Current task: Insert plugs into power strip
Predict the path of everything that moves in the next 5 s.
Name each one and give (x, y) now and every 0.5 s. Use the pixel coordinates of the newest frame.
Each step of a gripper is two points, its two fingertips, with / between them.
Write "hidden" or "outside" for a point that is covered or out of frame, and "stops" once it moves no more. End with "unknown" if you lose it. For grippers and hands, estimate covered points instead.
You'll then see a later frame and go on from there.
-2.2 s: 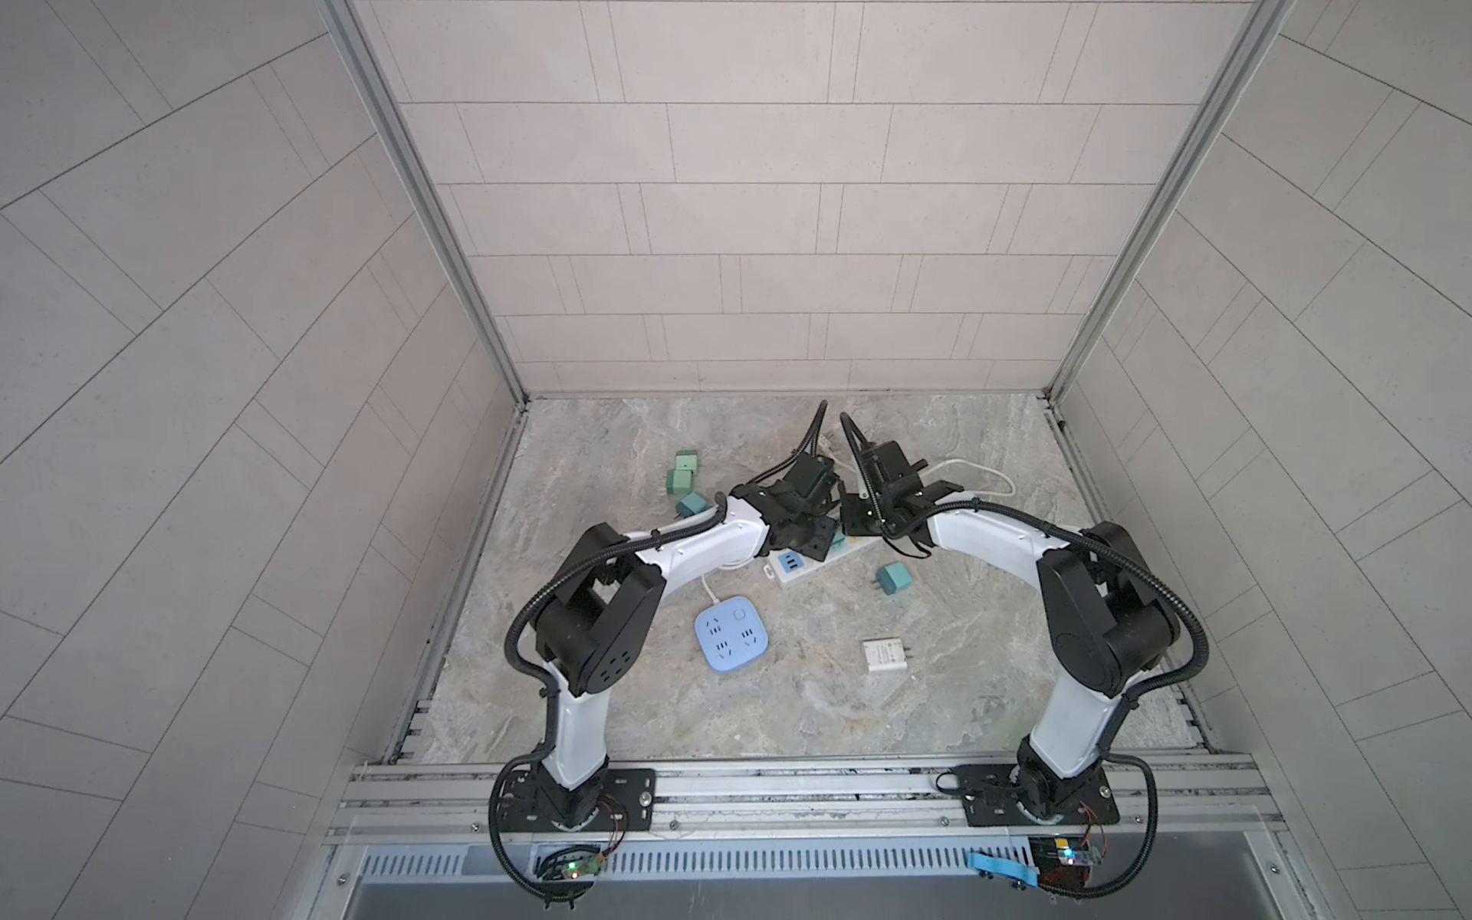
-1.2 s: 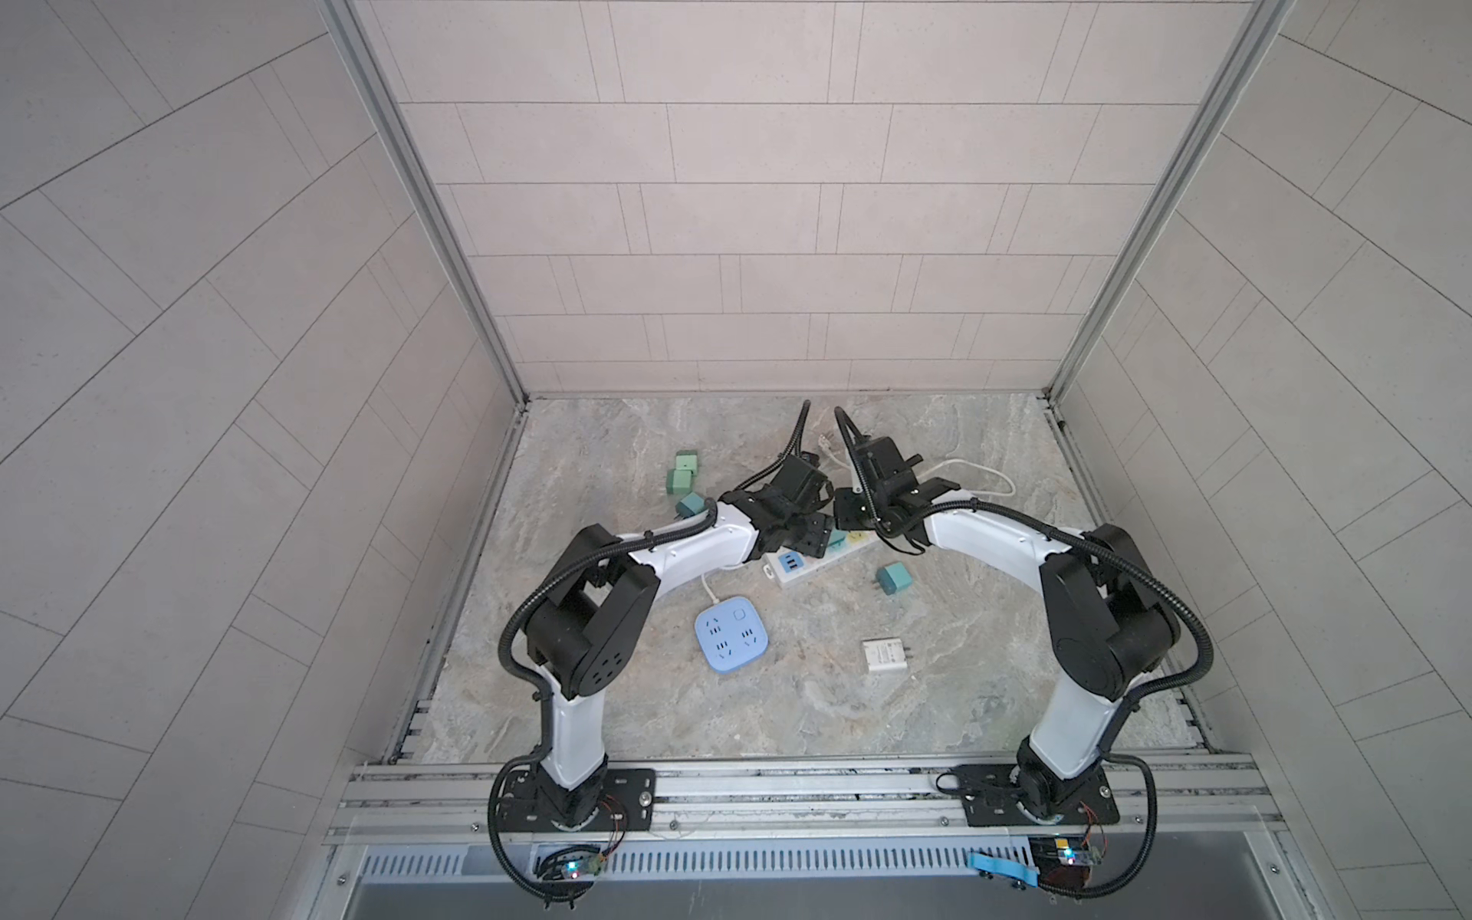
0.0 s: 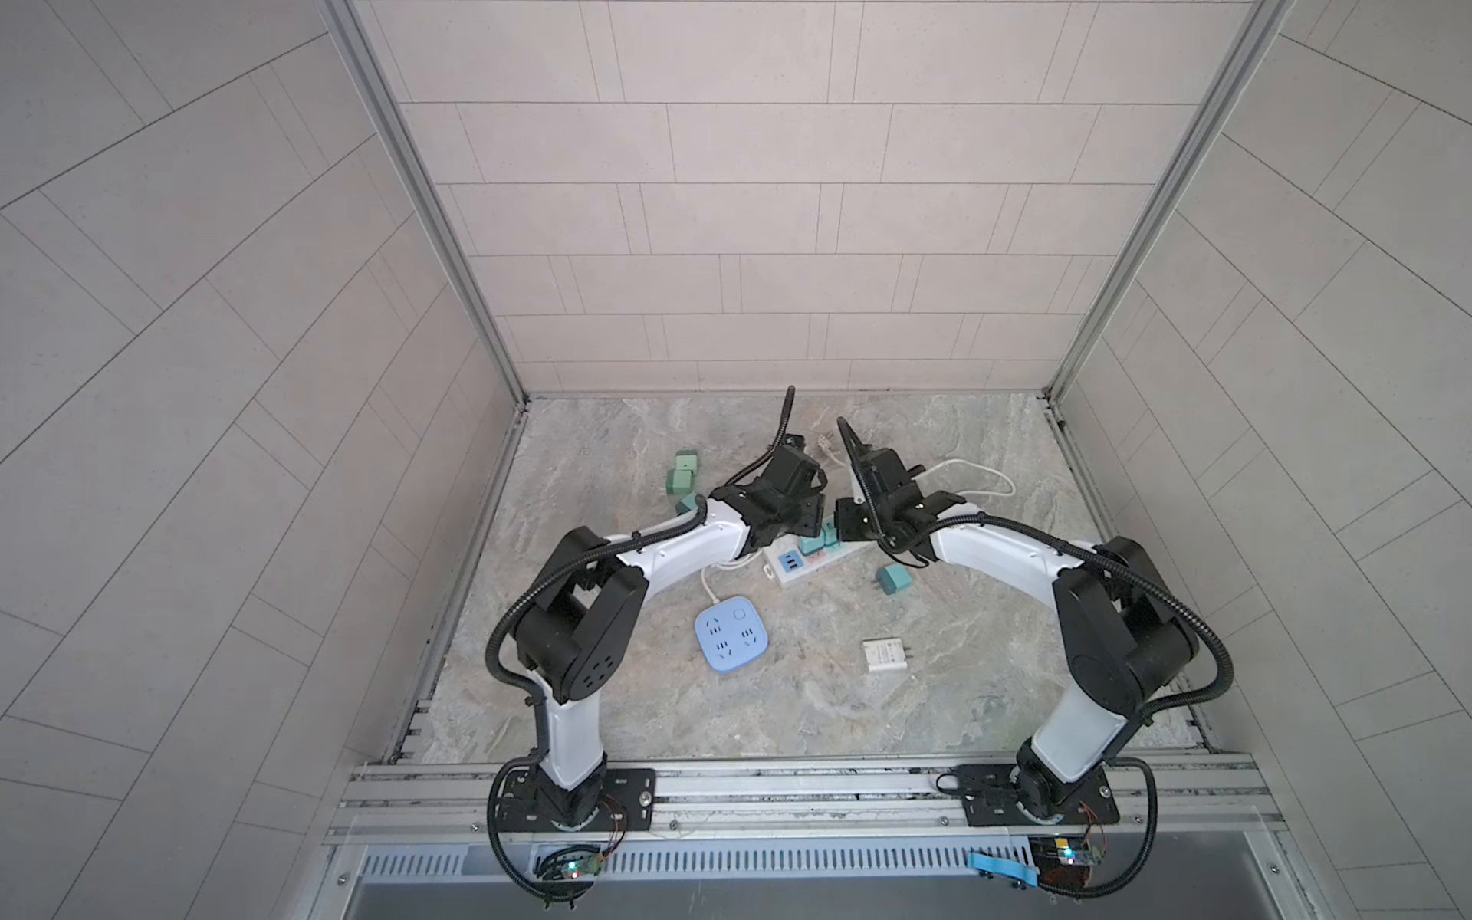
teal plug adapter: (892, 577) (892, 577) (892, 577) (892, 577) (892, 577) hidden hidden (895, 552) (862, 559) (850, 573) (849, 581)
left gripper: (805, 536)/(819, 520) (806, 546)/(820, 529) (807, 557)/(821, 539) (827, 572)/(845, 533) (829, 568)/(847, 524) (828, 564)/(846, 520) (819, 552)/(836, 510) (807, 538)/(823, 497) (770, 547)/(794, 506) (777, 594)/(809, 559) (805, 605)/(836, 575)
right gripper: (839, 538)/(837, 508) (859, 536)/(857, 505) (879, 534)/(877, 502) (920, 589)/(921, 555) (898, 603)/(897, 568) (879, 599)/(877, 564) (881, 589)/(880, 555) (888, 577)/(888, 545) (857, 576)/(871, 541) (847, 593)/(856, 553) (846, 600)/(852, 559)

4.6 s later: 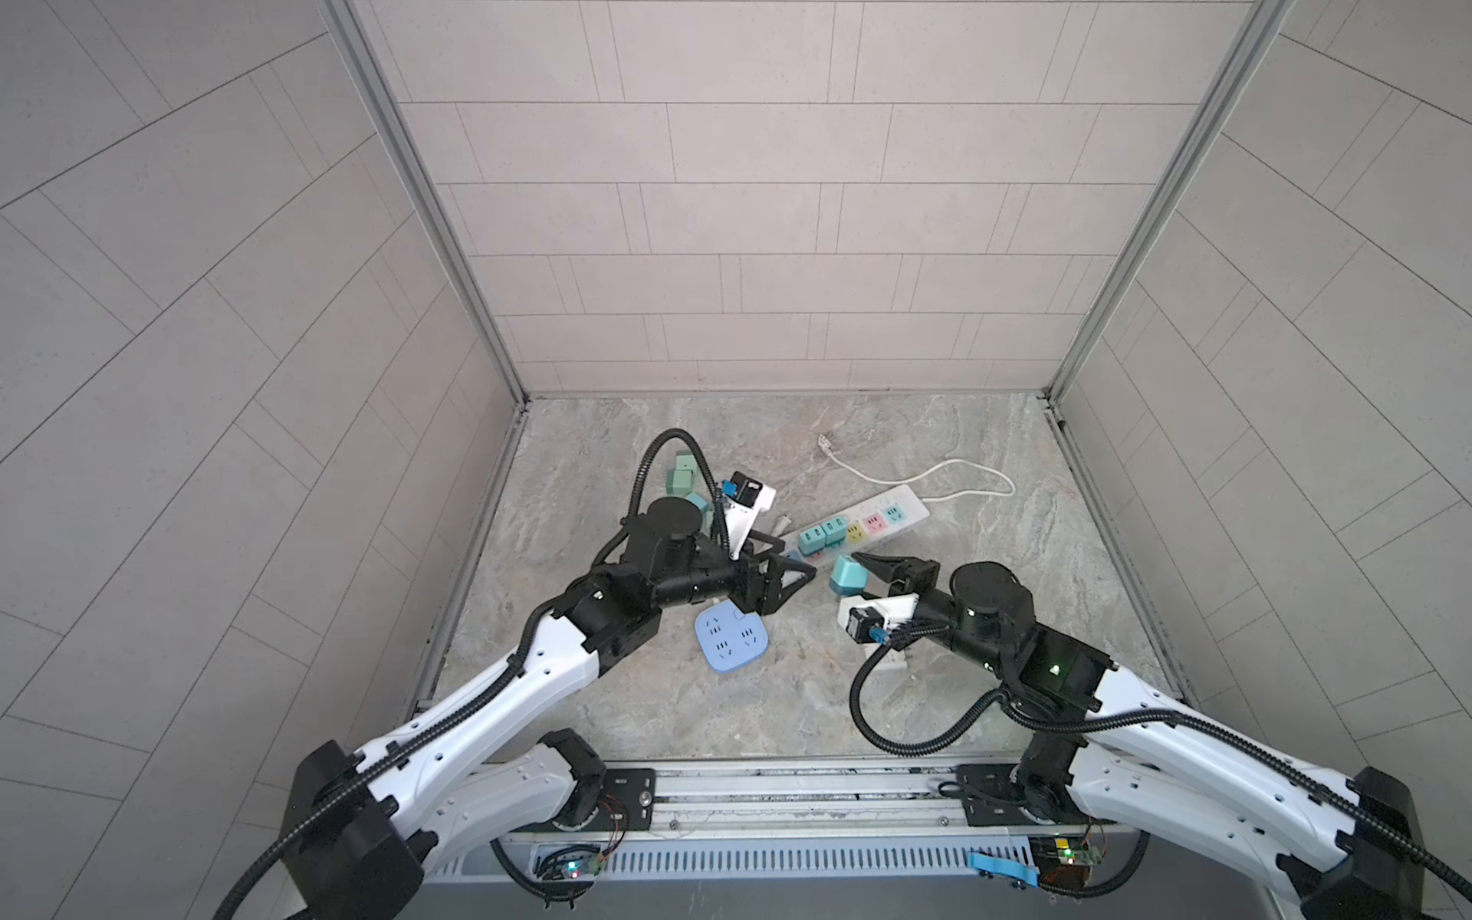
teal plug adapter: (849, 575) (849, 582) (849, 583) (850, 573) (854, 565) (850, 548) (839, 529) (832, 539) (825, 550) (819, 556) (817, 559)
left gripper: (780, 605)/(814, 570) (811, 605)/(841, 576) (831, 603)/(860, 579) (833, 599)/(865, 577) (833, 592)/(865, 574) (829, 563)/(858, 559) (821, 526)/(845, 543) (815, 536)/(836, 554) (808, 545)/(827, 566) (804, 550)/(823, 572) (801, 554)/(819, 577)
right gripper: (846, 596)/(853, 554) (846, 601)/(852, 560) (846, 603)/(853, 561) (846, 598)/(856, 554) (848, 598)/(861, 547) (884, 576)/(911, 539) (918, 546)/(957, 528) (877, 555)/(899, 533) (836, 564)/(842, 537) (821, 570)/(823, 544) (813, 573)/(815, 547)

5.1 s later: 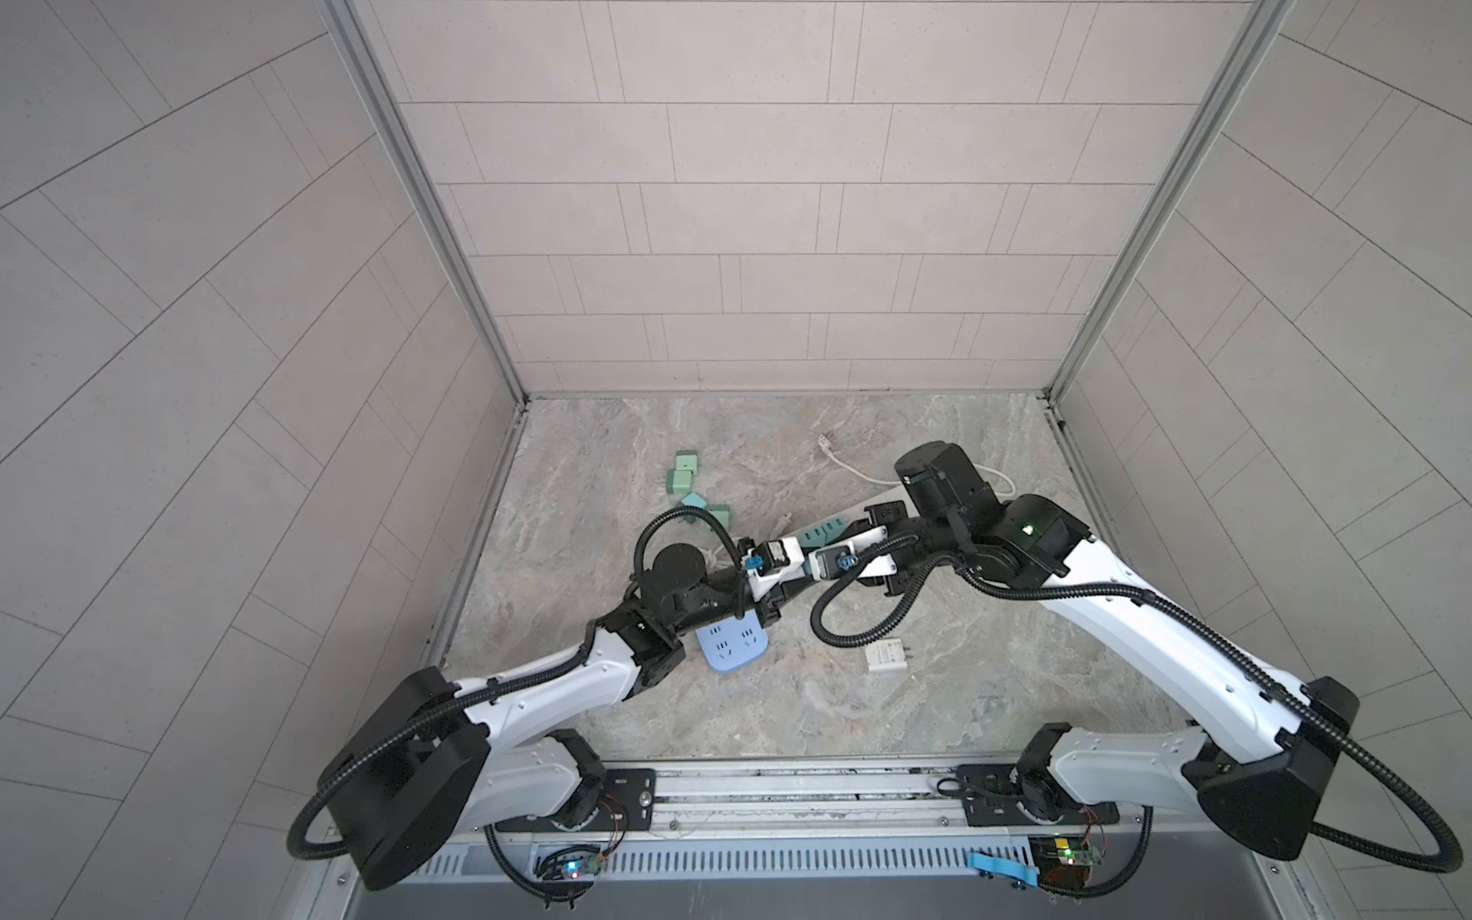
teal plug adapter: (817, 559) (813, 559) hidden hidden (853, 511) (849, 506) (858, 511) (857, 515) stops
left gripper: (800, 554)/(819, 577) (797, 556)/(815, 579) (779, 558)/(801, 585) (751, 550)/(787, 576) (733, 564)/(775, 585) (725, 577)/(768, 598) stops
right gripper: (812, 573)/(814, 547) (806, 573)/(807, 547) (776, 569)/(768, 541) (815, 538)/(810, 511) (850, 519)/(839, 495) (858, 511)/(837, 490) (867, 513)/(846, 495) stops

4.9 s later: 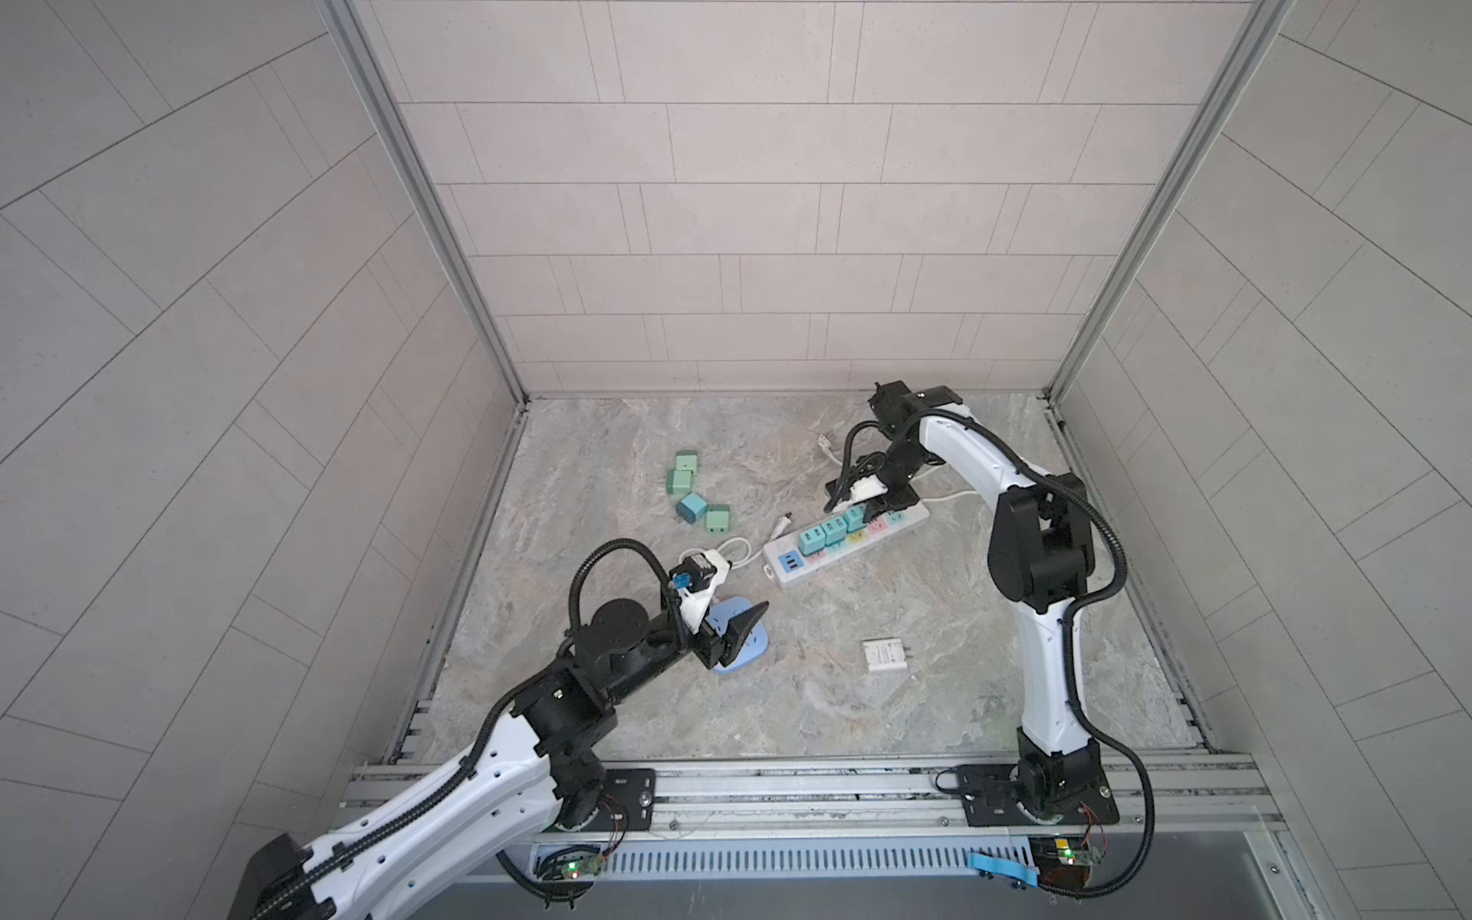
left gripper: (725, 580)/(768, 600) (725, 580)/(768, 600) (712, 563)/(757, 589) (708, 549)/(754, 570) (729, 549)/(775, 532) (728, 556)/(765, 540) (752, 575)/(785, 561) (771, 591)/(801, 577) stops
right gripper: (867, 520)/(839, 501) (867, 522)/(839, 506) (868, 499)/(850, 475) (876, 494)/(863, 463) (904, 563)/(886, 528) (903, 643)/(884, 604) (888, 656)/(868, 622) (877, 672)/(855, 642) (879, 695)/(853, 665) (874, 695)/(850, 665) (871, 705)/(846, 674)

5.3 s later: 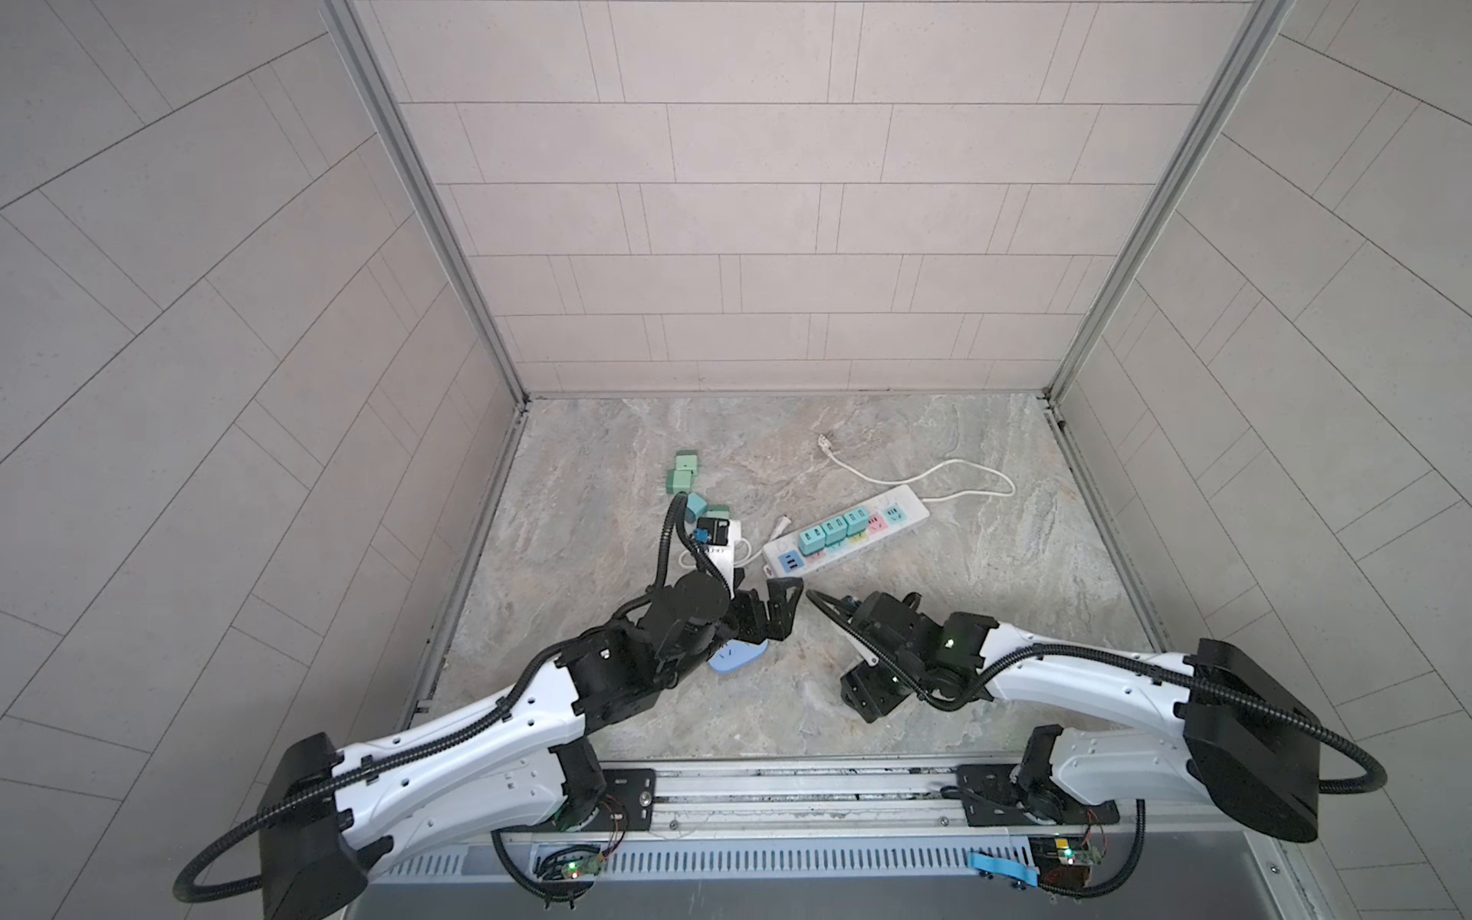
white plug adapter: hidden hidden (862, 639) (853, 592) (856, 577) (862, 572) (863, 570) (865, 570) (865, 570) hidden hidden
left gripper: (770, 589)/(803, 580) (743, 566)/(773, 557) (743, 573)/(775, 568) (776, 555)/(811, 561) (823, 558)/(851, 573) (847, 565)/(873, 583) (850, 563)/(874, 582) (852, 563)/(874, 582) (857, 543)/(878, 547) (866, 504)/(887, 481) (874, 515)/(897, 493)
right gripper: (869, 720)/(842, 688) (869, 718)/(842, 685) (879, 674)/(853, 644) (868, 605)/(843, 605) (871, 570)/(847, 596) (877, 565)/(856, 596) (879, 563)/(857, 596) (879, 563)/(858, 597) (925, 555)/(892, 578) (1018, 540)/(963, 544) (1014, 551)/(973, 570)

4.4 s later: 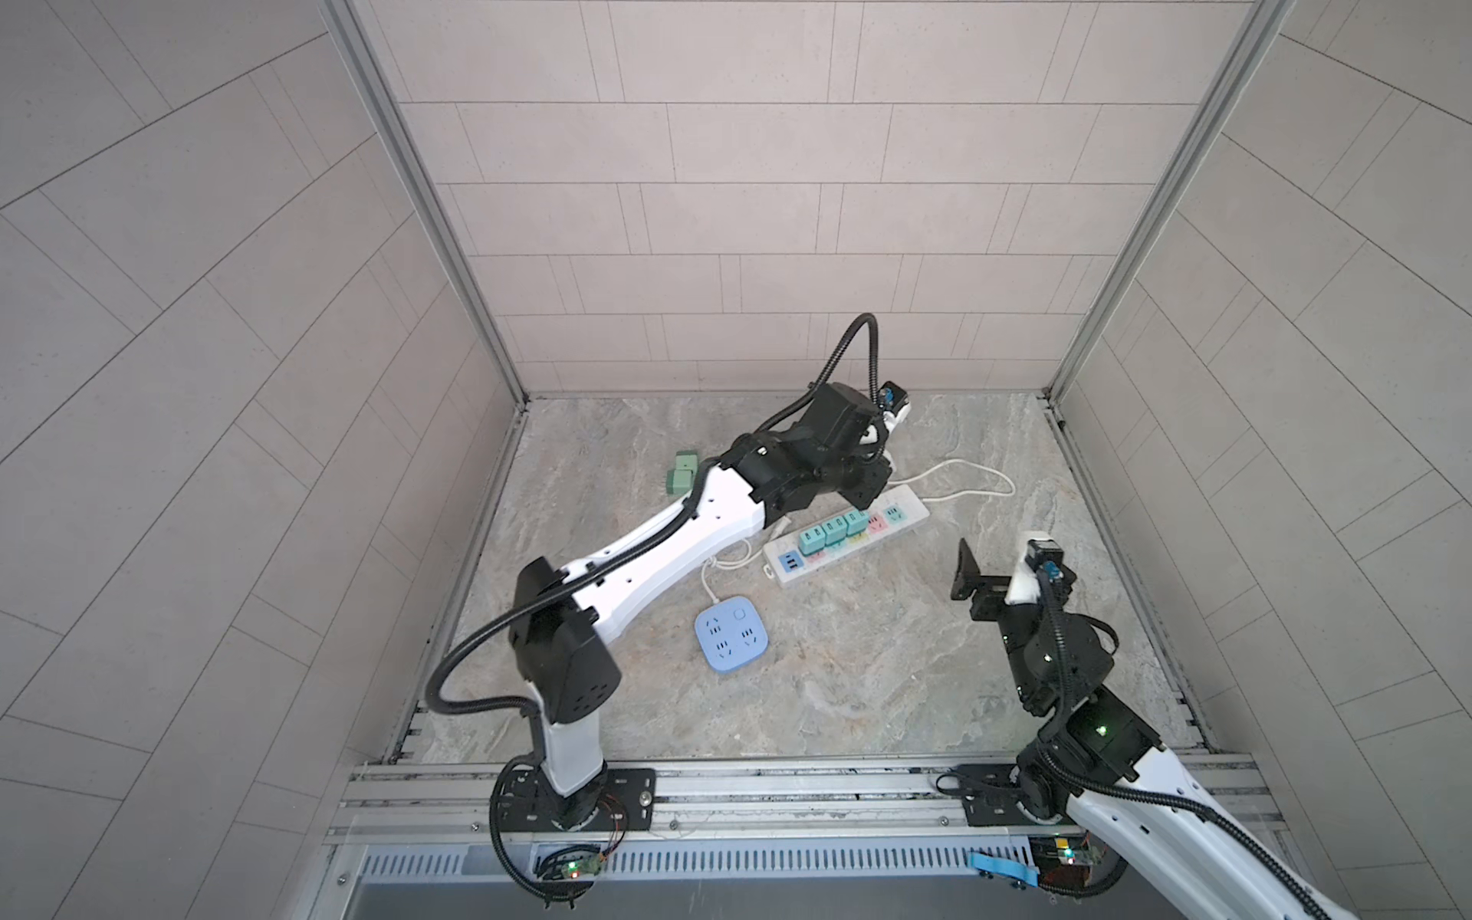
left gripper: (865, 501)/(886, 478) (872, 513)/(895, 491) (880, 524)/(905, 503) (885, 532)/(911, 511) (881, 527)/(909, 508) (879, 527)/(907, 508) (879, 527)/(906, 508) (879, 525)/(908, 507) (881, 520)/(910, 500) (887, 531)/(914, 508) (899, 582)/(927, 554)
right gripper: (1019, 538)/(961, 538) (1015, 549)/(971, 565) (1011, 559)/(980, 592) (1011, 562)/(984, 603) stops

